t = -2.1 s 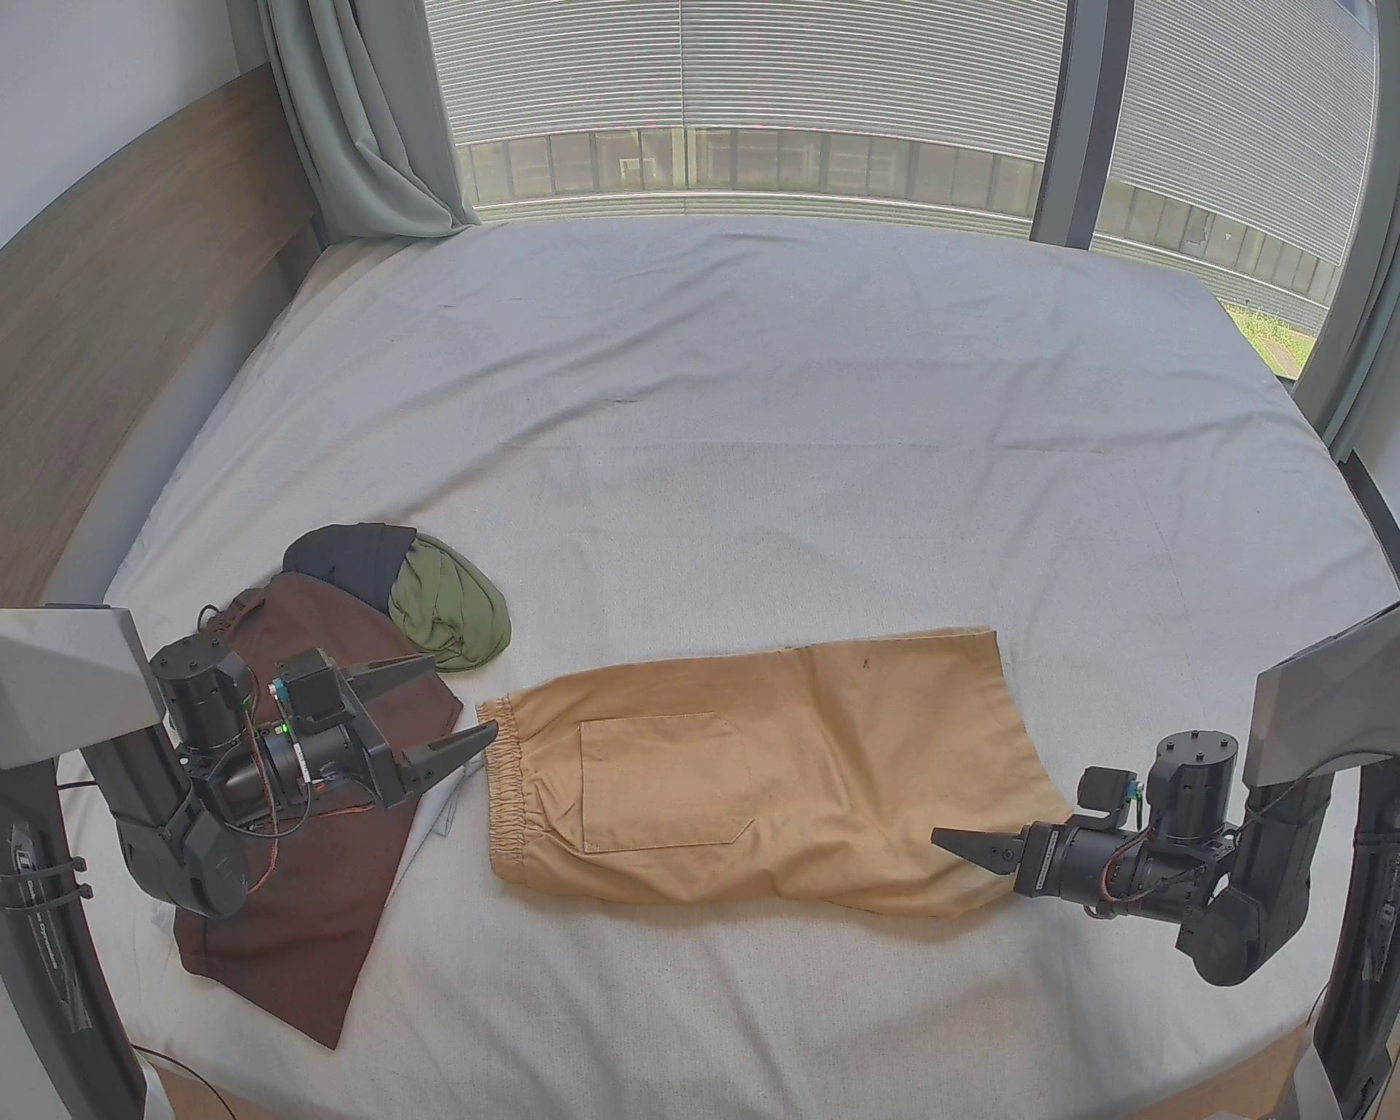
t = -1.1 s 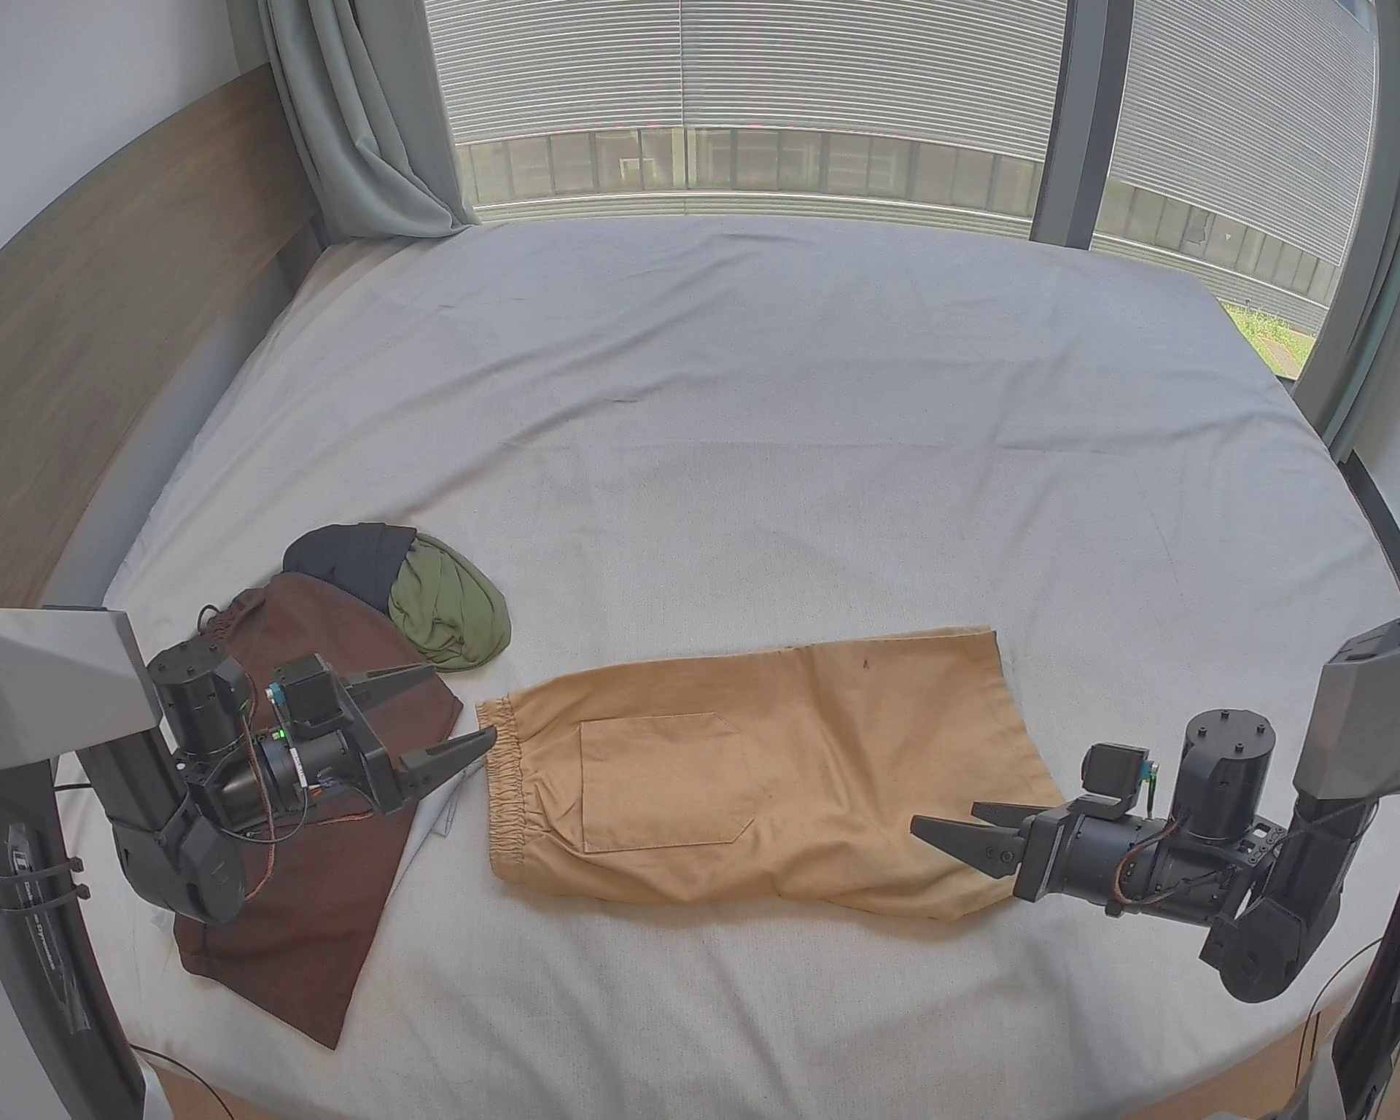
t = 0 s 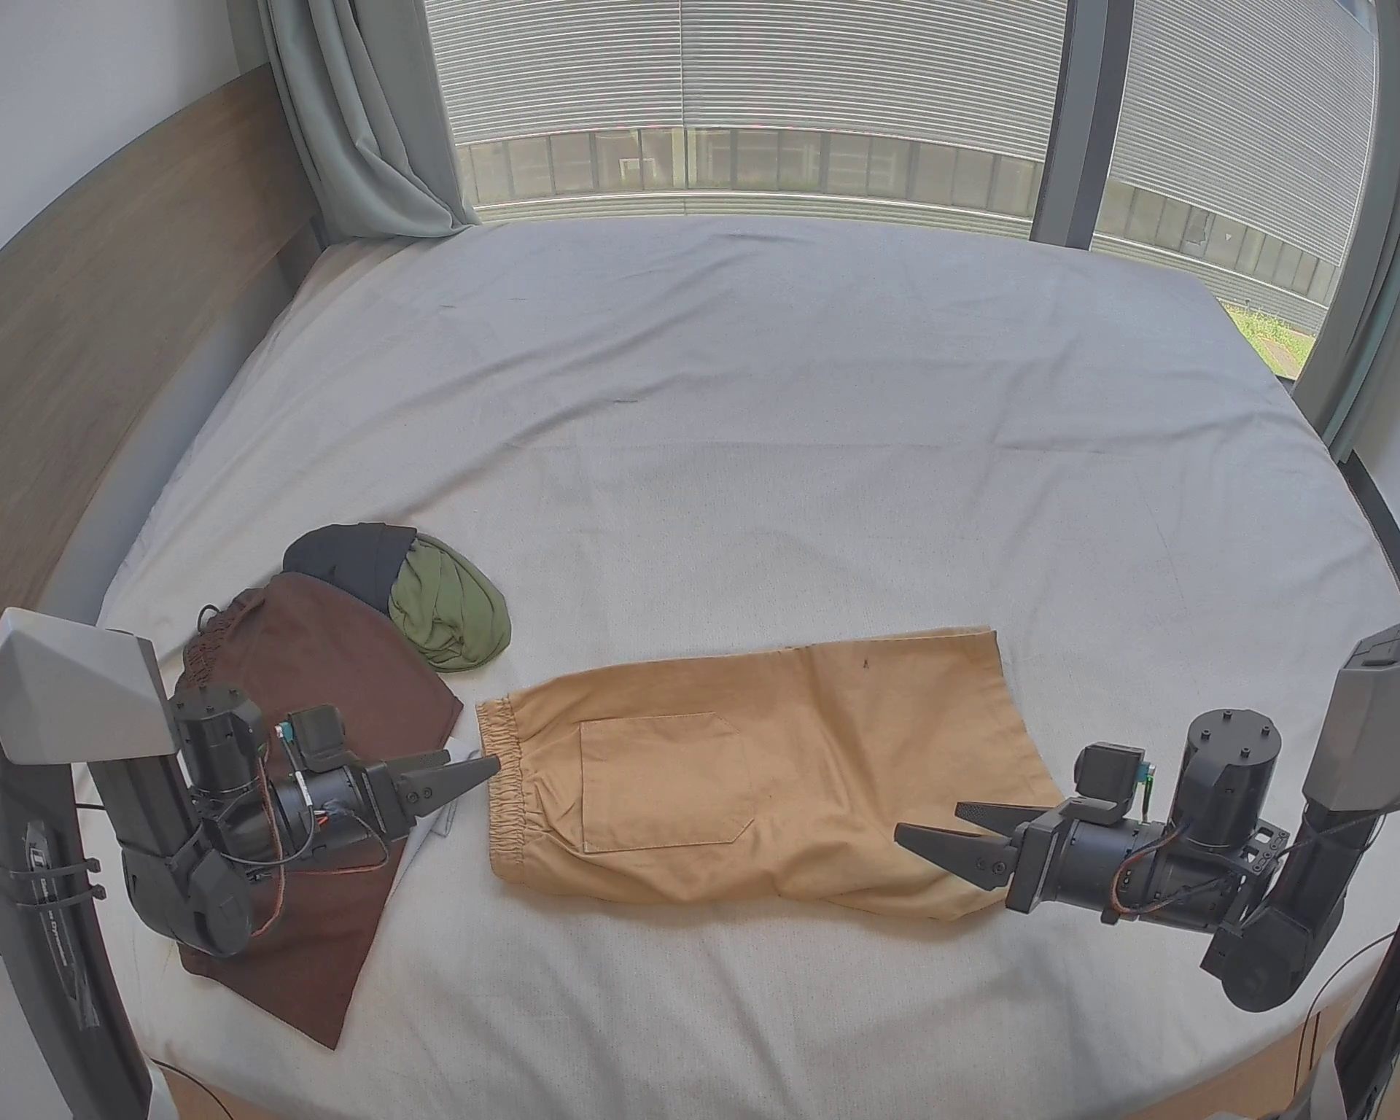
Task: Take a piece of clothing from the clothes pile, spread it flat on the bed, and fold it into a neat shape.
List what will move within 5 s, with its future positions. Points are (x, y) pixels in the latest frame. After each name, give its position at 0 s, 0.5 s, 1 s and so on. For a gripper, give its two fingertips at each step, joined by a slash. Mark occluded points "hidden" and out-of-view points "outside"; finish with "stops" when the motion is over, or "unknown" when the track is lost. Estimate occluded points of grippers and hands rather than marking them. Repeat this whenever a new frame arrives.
tan shorts: (783, 777) (783, 777) (783, 777) (783, 777) (783, 777) (783, 777) (783, 777) (778, 775) (767, 771) (755, 768) (723, 769)
robot's left gripper: (448, 757)/(496, 766) (469, 806)/(519, 811) (491, 837)/(541, 842) (512, 849)/(564, 847) (538, 839)/(585, 813) (548, 802)/(595, 768) (547, 800)/(593, 766) (557, 789)/(576, 776) (556, 764)/(562, 759) (540, 739)/(545, 734) (491, 726)/(494, 722)
robot's right gripper: (900, 827)/(959, 805) (896, 836)/(955, 814) (893, 843)/(954, 822) (890, 849)/(951, 828) (889, 851)/(951, 830) stops

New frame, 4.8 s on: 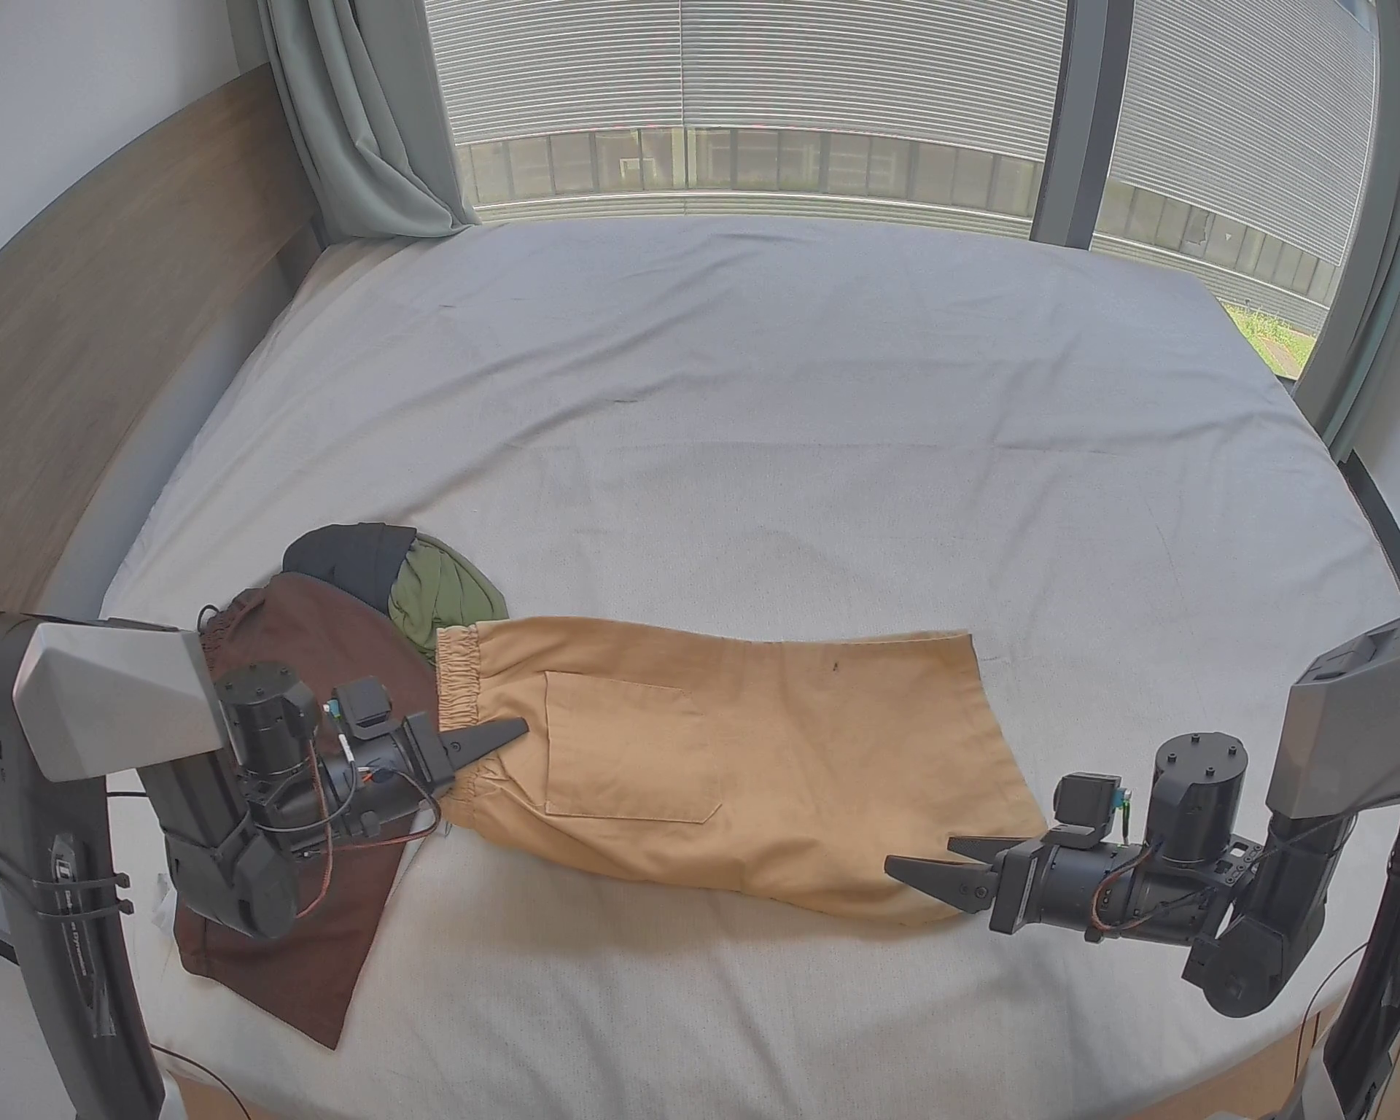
tan shorts: (748, 766) (701, 771) (694, 775) (717, 779) (748, 779) (769, 779) (796, 780) (811, 783) (816, 789) stops
robot's left gripper: (518, 732)/(522, 727) (462, 714)/(465, 710) (459, 716)/(462, 713) (546, 718)/(552, 716) (627, 717)/(633, 715) (690, 712)/(696, 708) (754, 714)/(760, 711) (803, 737)/(810, 733) (820, 757)/(827, 753) (792, 757)/(844, 731) (726, 722)/(784, 706)
robot's right gripper: (889, 859)/(951, 839) (890, 860)/(952, 840) (889, 860)/(951, 840) (888, 856)/(949, 835) (890, 847)/(951, 827) (892, 835)/(953, 816) (905, 800)/(964, 785) (910, 778)/(969, 765) (912, 770)/(971, 759) (913, 772)/(972, 761) (891, 804)/(951, 790)

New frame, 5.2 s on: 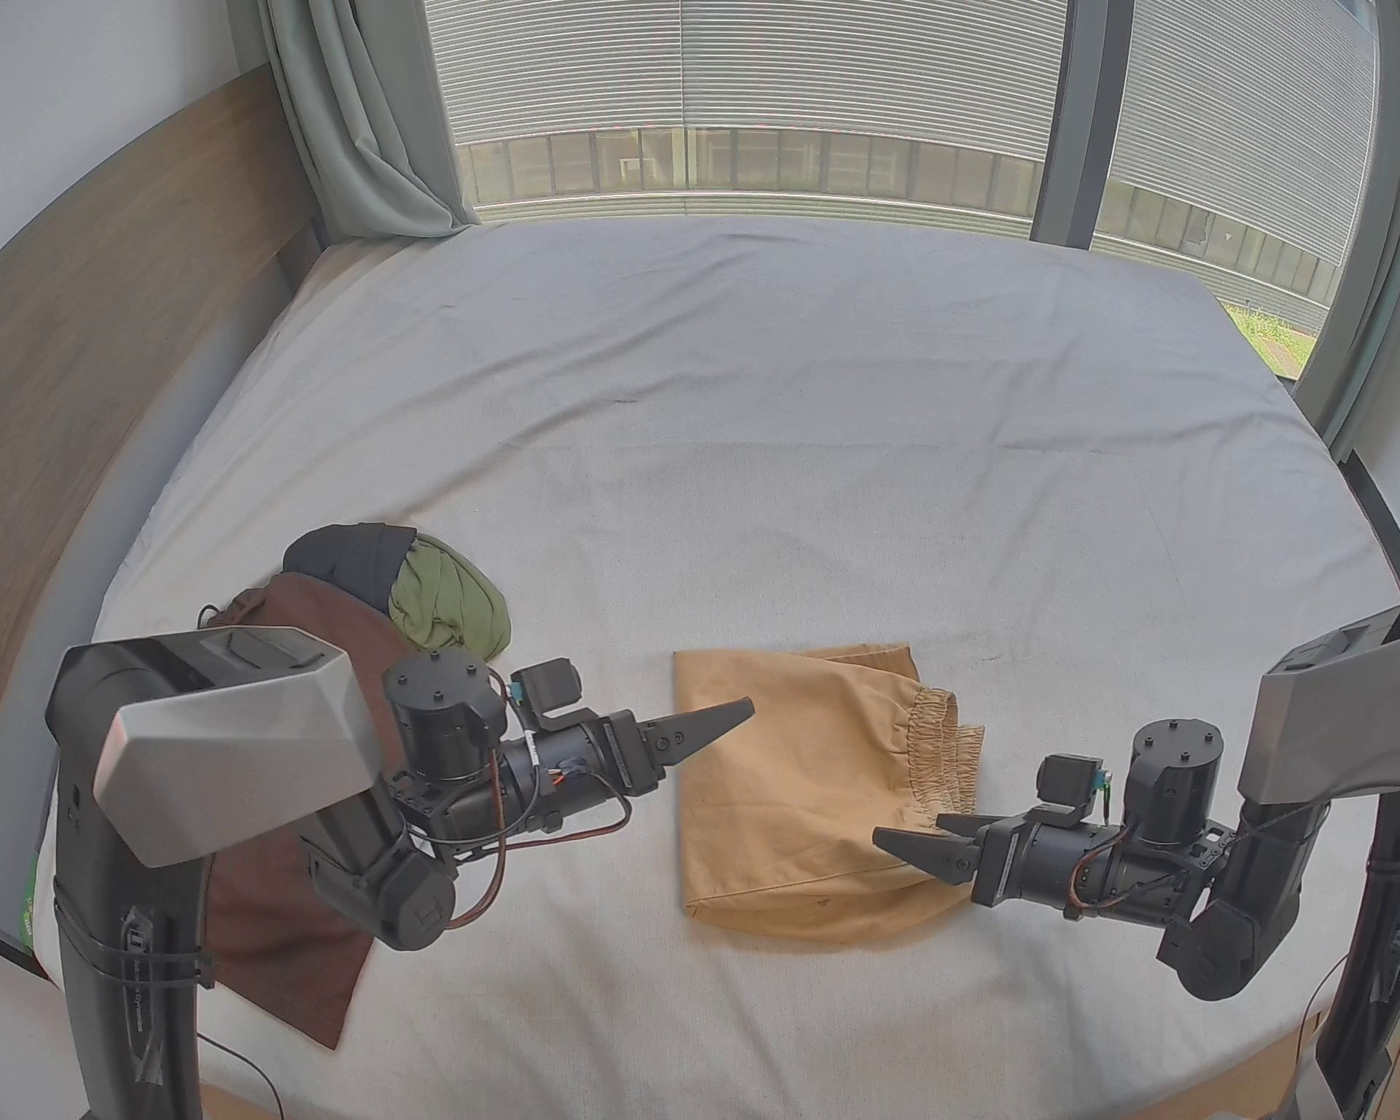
robot's left gripper: (688, 719)/(747, 710) (585, 693)/(648, 696) (530, 703)/(595, 722) (521, 711)/(591, 760) (522, 727)/(582, 814) (521, 726)/(580, 816) (521, 727)/(580, 817) (521, 734)/(580, 824) stops
robot's right gripper: (878, 830)/(940, 815) (866, 876)/(930, 862) (864, 895)/(928, 879) (880, 863)/(944, 843) (904, 838)/(967, 818) (927, 846)/(991, 827) (924, 862)/(989, 846) (910, 853)/(971, 850) (874, 842)/(933, 849) (896, 840)/(912, 842) (898, 831)/(910, 833)

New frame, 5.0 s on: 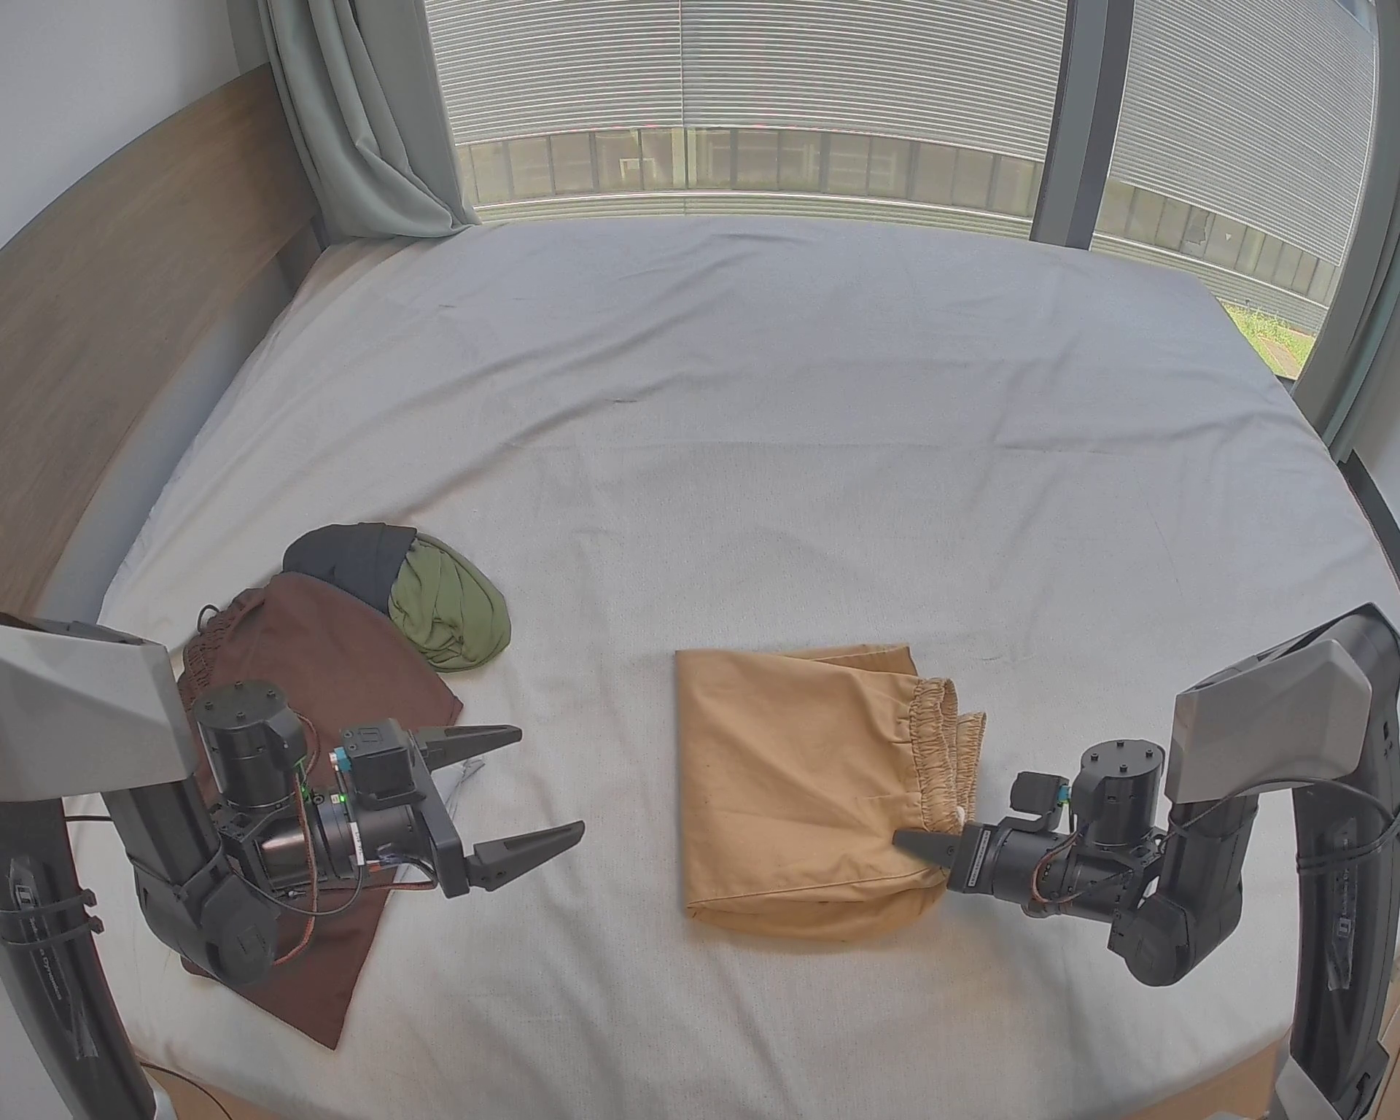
tan shorts: (818, 790) (816, 779) (816, 772) (816, 750) (802, 721) (786, 663) (775, 606) (755, 565) (737, 548) (737, 559) (743, 580)
robot's right gripper: (898, 831)/(910, 833) (886, 796)/(899, 797) (876, 769)/(889, 770) (873, 722)/(886, 724) (851, 685)/(862, 686) (840, 607)/(849, 609) (830, 539)/(838, 543) (803, 503)/(812, 508) (777, 479)/(786, 485) (759, 462)/(768, 467) (760, 501)/(769, 506)

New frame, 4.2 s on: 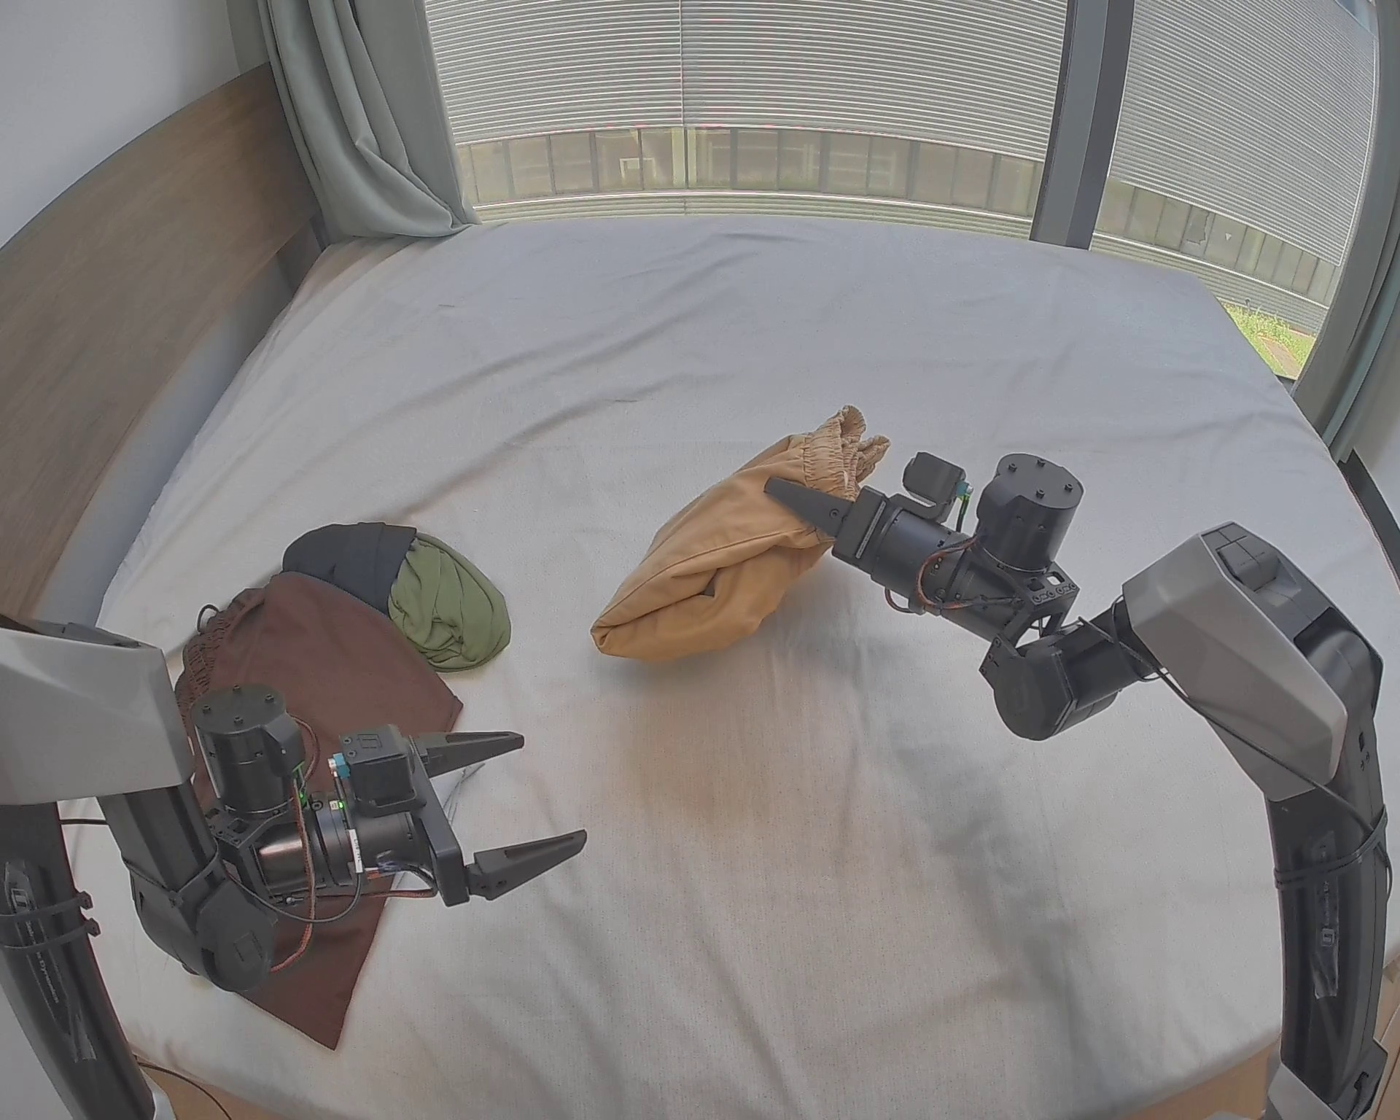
tan shorts: (733, 547) (739, 567) (746, 588) (752, 608) (755, 615) stops
robot's right gripper: (771, 482)/(781, 487) (752, 463)/(762, 468) (781, 540)/(790, 545) (826, 589)/(836, 592) (828, 617)/(837, 620) (819, 614)/(860, 626) (877, 590)/(916, 605) (855, 536)/(894, 551) (798, 578)/(841, 588) (794, 622)/(837, 631) (793, 629)/(837, 635)

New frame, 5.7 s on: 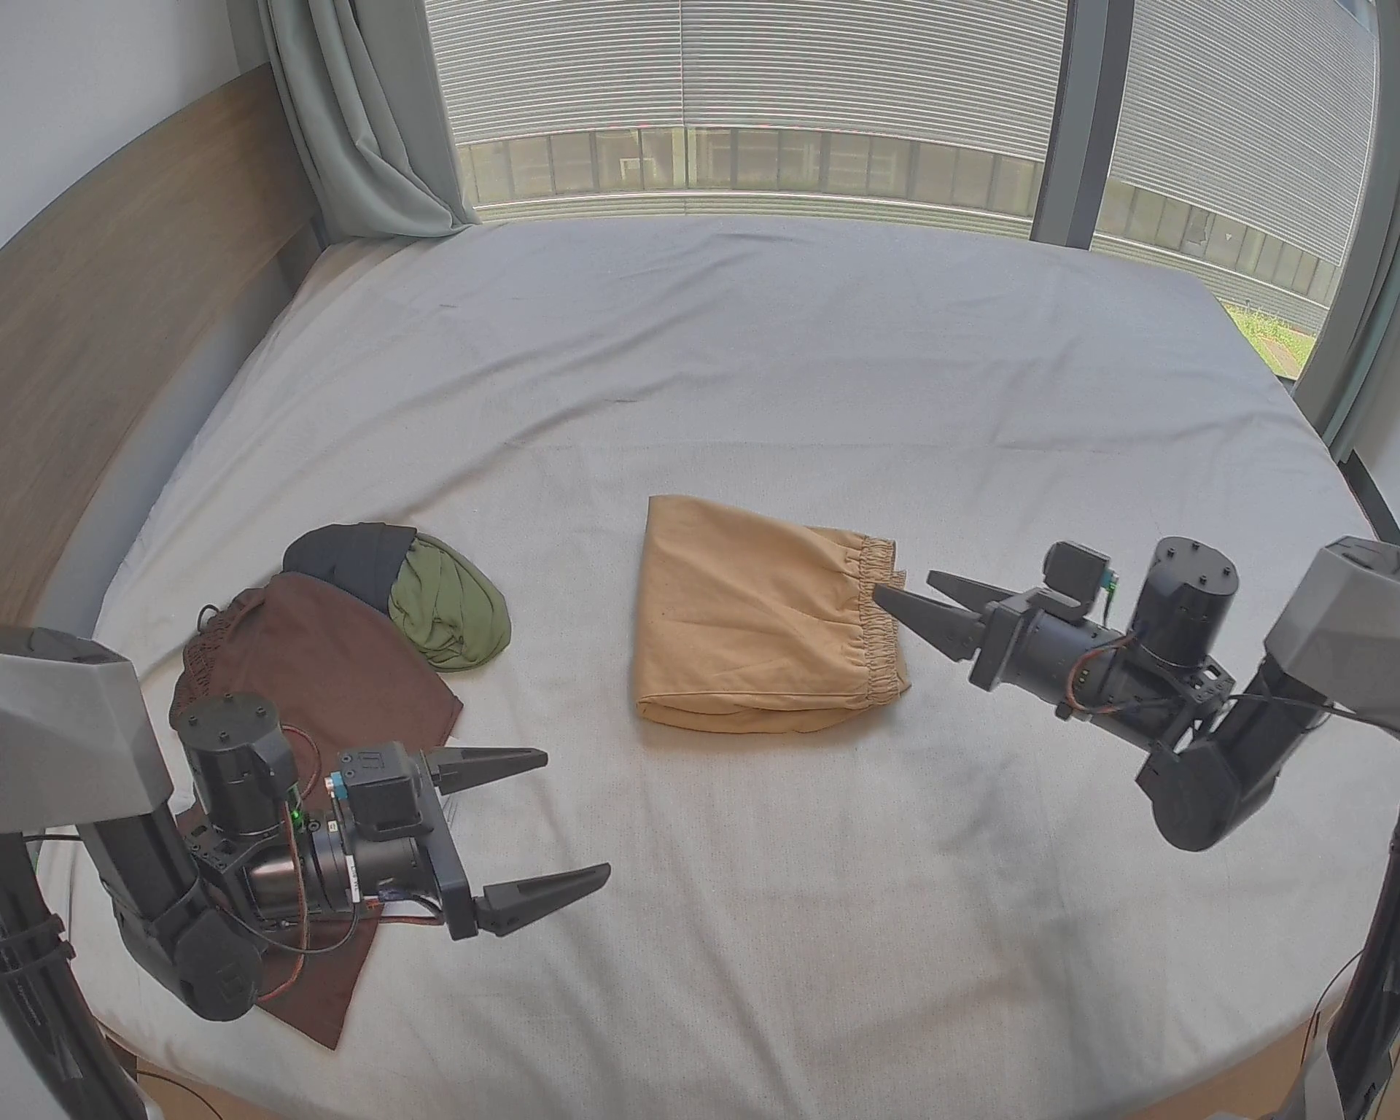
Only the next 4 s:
robot's left gripper: (546, 763)/(604, 872) (542, 780)/(603, 942) (399, 731)/(476, 934) (250, 815)/(333, 987) (152, 919)/(245, 1068) (79, 934)/(180, 1008) (45, 928)/(140, 975) (73, 938)/(173, 1004) unknown
robot's right gripper: (881, 589)/(934, 576) (1030, 669)/(1091, 615) (1271, 667)/(1315, 601) (1343, 849)/(1389, 755) (1299, 956)/(1370, 885) (1330, 926)/outside (1323, 934)/(1394, 886) (1319, 937)/(1392, 887) unknown

